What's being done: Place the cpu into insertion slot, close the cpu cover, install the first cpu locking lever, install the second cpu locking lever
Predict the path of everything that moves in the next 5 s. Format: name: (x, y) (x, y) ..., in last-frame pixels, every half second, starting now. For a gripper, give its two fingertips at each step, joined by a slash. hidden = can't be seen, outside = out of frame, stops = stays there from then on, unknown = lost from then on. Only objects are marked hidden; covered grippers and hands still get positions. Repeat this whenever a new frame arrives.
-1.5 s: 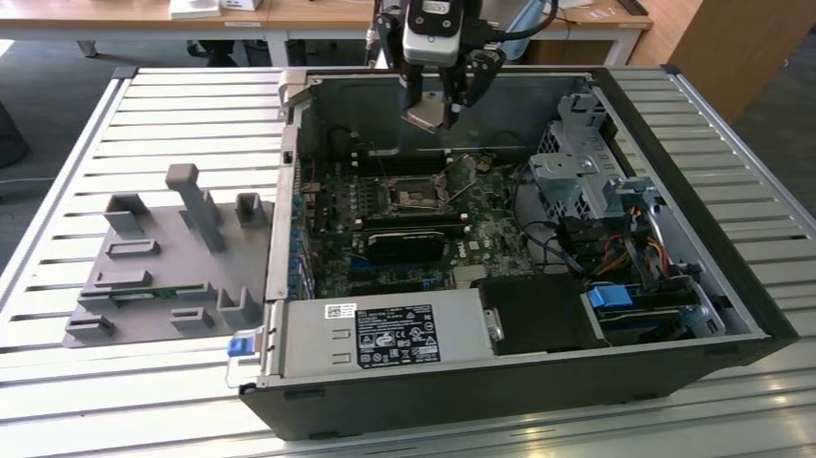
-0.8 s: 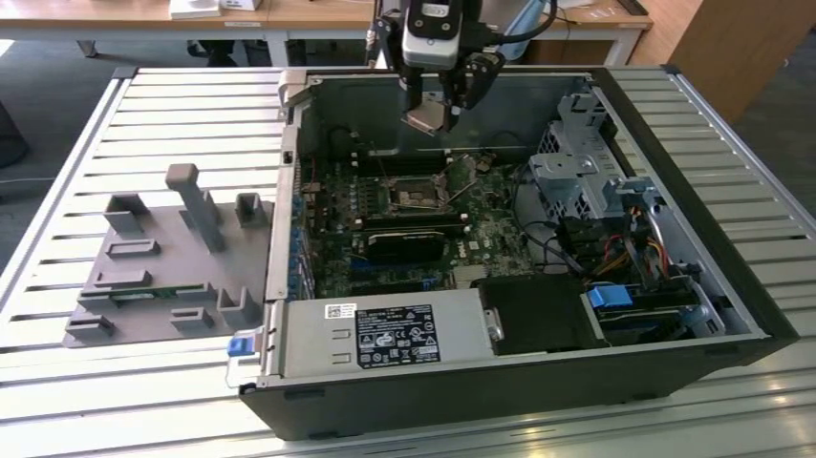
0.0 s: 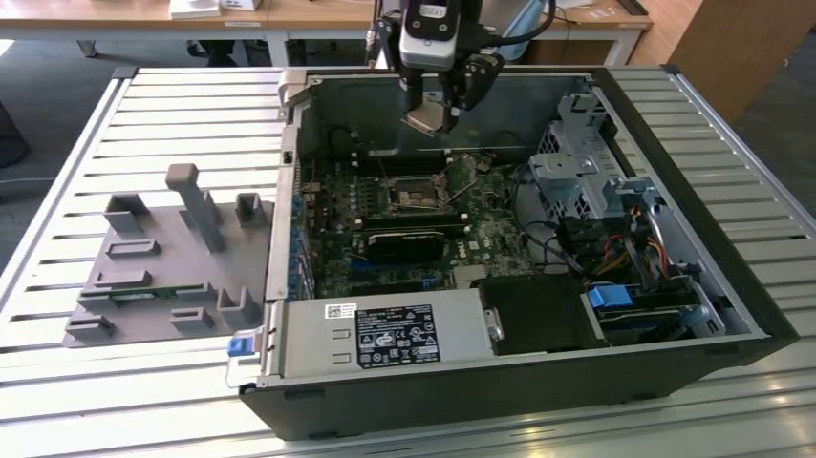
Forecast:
gripper: (446, 144)/(416, 126) (446, 144)/(417, 127) (445, 145)/(417, 127) (445, 147)/(418, 128) (444, 149)/(420, 128) (444, 150)/(421, 129) (443, 151)/(421, 130) (443, 153)/(421, 131) (442, 155)/(422, 134) stops

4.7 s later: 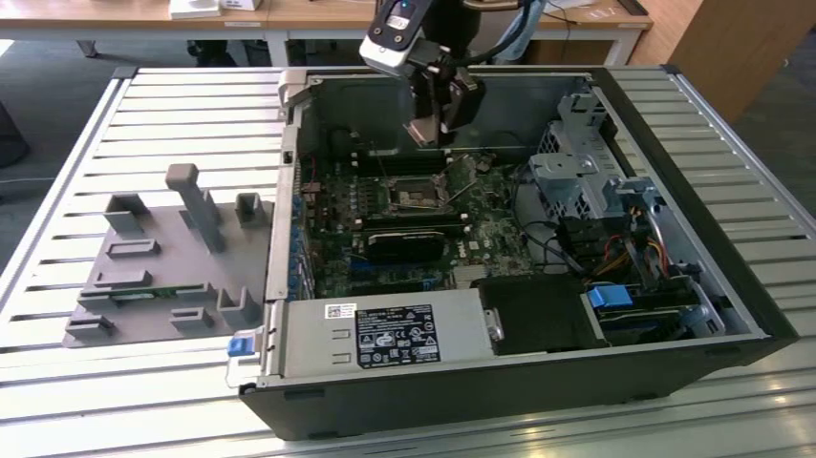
silver cpu chip: (428, 129) (428, 132) (428, 135) (428, 137) (428, 139) (428, 142) (427, 144) (427, 147) (426, 150) stops
gripper: (441, 160)/(424, 136) (439, 162)/(425, 138) (438, 164)/(427, 140) (437, 167)/(428, 142) (436, 170)/(428, 145) (435, 172)/(428, 147) (435, 175)/(428, 151) (435, 178)/(427, 154) (434, 181)/(427, 156) stops

